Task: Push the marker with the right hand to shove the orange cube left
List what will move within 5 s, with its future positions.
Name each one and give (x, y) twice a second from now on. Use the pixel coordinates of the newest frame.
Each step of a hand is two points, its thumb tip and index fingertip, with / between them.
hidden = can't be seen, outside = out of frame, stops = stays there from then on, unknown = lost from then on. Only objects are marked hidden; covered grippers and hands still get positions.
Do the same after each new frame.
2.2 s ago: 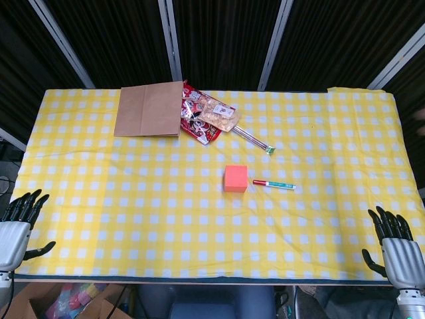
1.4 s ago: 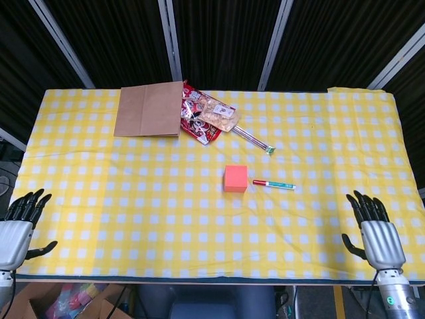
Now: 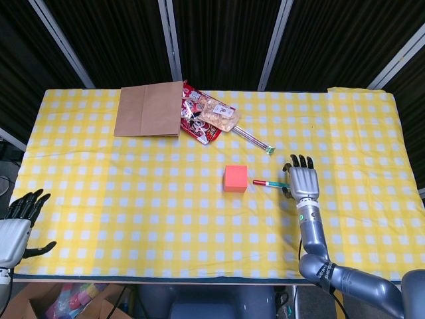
orange cube: (236, 179) (236, 179) (236, 179) (236, 179) (236, 179) (236, 179) (236, 179) (224, 182) (216, 184) (216, 184) (204, 184)
teal marker with red cap: (274, 185) (274, 185) (274, 185) (274, 182) (279, 173) (284, 169) (274, 176) (256, 179) (254, 180) (256, 184) (237, 186)
right hand: (284, 187)/(284, 171) (284, 188)/(284, 172) (285, 189)/(285, 173) (285, 187)/(285, 180) (290, 180)/(291, 174) (296, 175)/(297, 169) (287, 180)/(286, 172) (269, 183)/(267, 176) (266, 184)/(265, 177) (269, 187)/(268, 180) (250, 190)/(249, 183)

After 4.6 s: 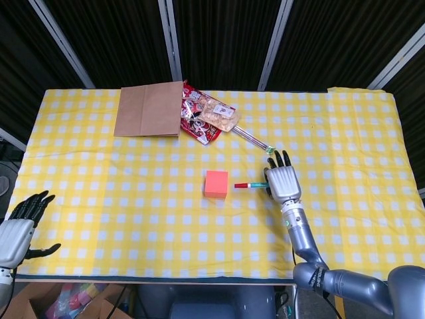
orange cube: (216, 184) (201, 183) (197, 184) (196, 184) (188, 185) (176, 189) (163, 196) stops
teal marker with red cap: (256, 185) (232, 187) (235, 186) (241, 184) (224, 183) (209, 188) (197, 195) (209, 190) (252, 189) (273, 193) (276, 183)
right hand: (268, 188)/(268, 181) (245, 190)/(244, 183) (248, 188)/(247, 182) (254, 188)/(253, 180) (237, 187)/(236, 181) (222, 192)/(221, 185) (210, 198)/(209, 191) (223, 194)/(221, 186) (266, 193)/(265, 186) (287, 197)/(286, 189) (297, 198)/(294, 177)

